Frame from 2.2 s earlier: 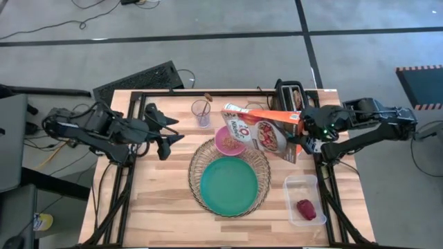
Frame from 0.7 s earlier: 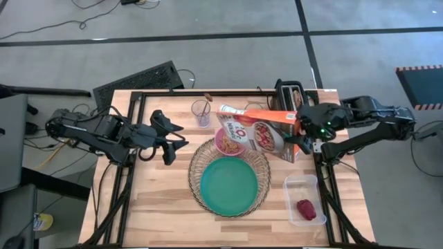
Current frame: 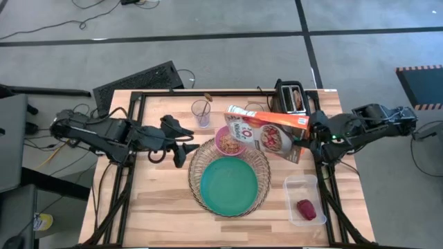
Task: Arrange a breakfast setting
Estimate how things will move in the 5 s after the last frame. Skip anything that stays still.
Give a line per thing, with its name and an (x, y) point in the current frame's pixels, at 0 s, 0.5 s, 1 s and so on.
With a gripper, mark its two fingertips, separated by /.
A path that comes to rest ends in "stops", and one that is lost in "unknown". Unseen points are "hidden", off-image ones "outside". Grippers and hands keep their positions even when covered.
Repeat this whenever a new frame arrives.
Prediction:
Pumpkin O's cereal box: (267, 134) (273, 136) (278, 134) (277, 133) (274, 120) (264, 103) (246, 92) (230, 92) (219, 88) (216, 84) (216, 84)
robot's left gripper: (194, 133)/(200, 145) (204, 135)/(210, 145) (207, 134)/(212, 144) (207, 134)/(212, 144) (207, 134)/(212, 144) (211, 128)/(215, 139) (213, 126)/(216, 141) (213, 118)/(217, 136) (216, 117)/(219, 136) (219, 116)/(221, 132) (220, 118)/(222, 129)
robot's right gripper: (294, 142)/(297, 131) (300, 145)/(301, 134) (304, 144)/(304, 134) (304, 143)/(303, 133) (307, 137)/(303, 126) (297, 129)/(293, 117) (278, 125)/(275, 112) (264, 127)/(260, 114) (253, 126)/(249, 114) (246, 126)/(242, 113) (246, 126)/(242, 114)

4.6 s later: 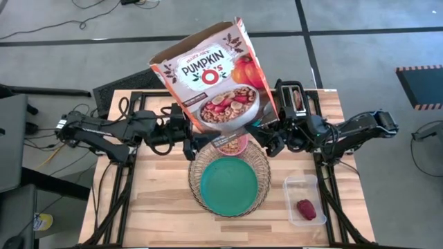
Pumpkin O's cereal box: (215, 83) (217, 85) (213, 84) (190, 77) (170, 81) (166, 91) (162, 99) (153, 99) (146, 101) stops
robot's left gripper: (220, 117)/(222, 130) (220, 118)/(222, 129) (218, 117)/(220, 128) (193, 107)/(196, 117) (164, 110)/(171, 116) (149, 117)/(158, 121) (154, 128)/(163, 132) (151, 128)/(160, 130) stops
robot's right gripper: (246, 126)/(242, 113) (246, 126)/(242, 114) (246, 126)/(244, 110) (261, 127)/(259, 110) (263, 134)/(261, 118) (257, 138)/(257, 121) (254, 138)/(255, 122) stops

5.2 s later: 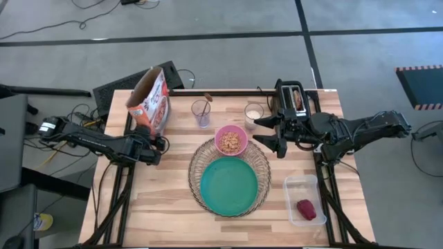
robot's left gripper: (147, 130)/(160, 133) (147, 132)/(161, 137) (152, 137)/(164, 144) (157, 147)/(168, 156) (170, 155)/(178, 164) (191, 164)/(194, 172) (207, 169)/(209, 177) (210, 138)/(213, 150) (210, 123)/(214, 134) stops
robot's right gripper: (253, 135)/(254, 121) (253, 135)/(254, 121) (253, 136)/(254, 122) (253, 137)/(254, 123) (253, 143)/(254, 130) (258, 163)/(256, 148) (266, 161)/(265, 147) (277, 113)/(287, 104) (292, 99)/(303, 94) (294, 98)/(304, 94) (297, 98)/(302, 96)

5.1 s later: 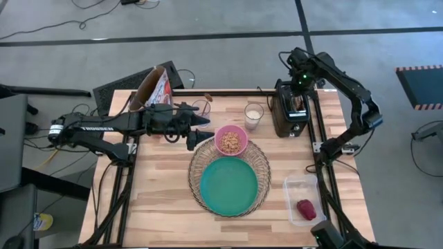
bagel half: (297, 101) (297, 101) (298, 101) (299, 95) (293, 88) (278, 104) (253, 145) (240, 176) (232, 183) (227, 188) (226, 187)
robot's left gripper: (210, 122)/(214, 133) (210, 122)/(214, 134) (210, 122)/(214, 134) (210, 123)/(214, 134) (210, 123)/(214, 134) (211, 124)/(215, 136) (212, 129)/(215, 142) (208, 146)/(211, 160) (200, 169)/(199, 186) (199, 172)/(197, 188) (198, 173)/(197, 190)
robot's right gripper: (297, 97)/(302, 96) (297, 98)/(302, 97) (298, 99)/(301, 97) (301, 93)/(303, 92) (300, 83)/(303, 82) (286, 98)/(287, 97) (260, 136)/(261, 134) (246, 168)/(246, 166) (233, 181)/(234, 179) (231, 182)/(232, 180) (231, 180)/(234, 174)

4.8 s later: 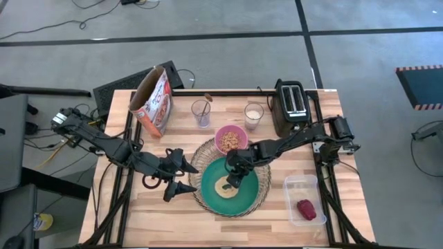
robot's left gripper: (198, 173)/(197, 190) (198, 174)/(197, 189) (203, 171)/(202, 187) (206, 171)/(207, 187) (209, 176)/(210, 191) stops
robot's right gripper: (230, 180)/(233, 176) (237, 180)/(240, 172) (246, 188)/(247, 180) (281, 206)/(283, 198) (304, 214)/(308, 205) (310, 218)/(315, 208) (308, 218)/(312, 208) (308, 221)/(316, 204) (309, 215)/(320, 201) (306, 213)/(317, 201) (303, 214)/(315, 203)

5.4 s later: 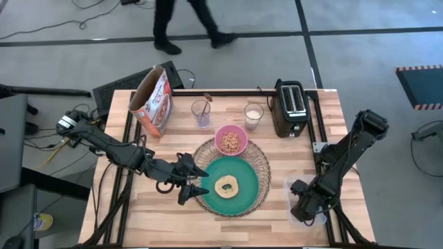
dark red apple: hidden hidden hidden (282, 180) (269, 169) (258, 157) (258, 148) (257, 151) (255, 153) stops
robot's right gripper: (302, 213)/(313, 202) (301, 215)/(311, 204) (301, 213)/(310, 204) (289, 198)/(296, 189) (262, 172)/(268, 162) (252, 161)/(258, 151) (252, 152)/(259, 142) (251, 156)/(257, 146) (249, 158)/(255, 147) (248, 161)/(254, 149) (249, 162)/(255, 150)

